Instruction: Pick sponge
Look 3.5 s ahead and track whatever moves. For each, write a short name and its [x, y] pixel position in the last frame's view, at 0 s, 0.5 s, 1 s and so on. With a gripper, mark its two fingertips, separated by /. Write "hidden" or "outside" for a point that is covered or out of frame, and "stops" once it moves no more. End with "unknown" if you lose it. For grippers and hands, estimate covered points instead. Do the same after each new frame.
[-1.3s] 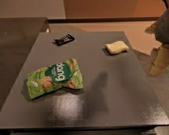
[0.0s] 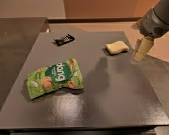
yellow sponge: [117, 48] [117, 48] [117, 48] [117, 48] [117, 48] [117, 47] [116, 45] [117, 38]
robot gripper: [134, 63]/[131, 27] [129, 60]/[128, 30] [124, 58]/[125, 32] [120, 56]/[123, 35] [118, 55]/[120, 40] [117, 53]/[118, 43] [116, 50]/[118, 40] [117, 44]/[118, 33]

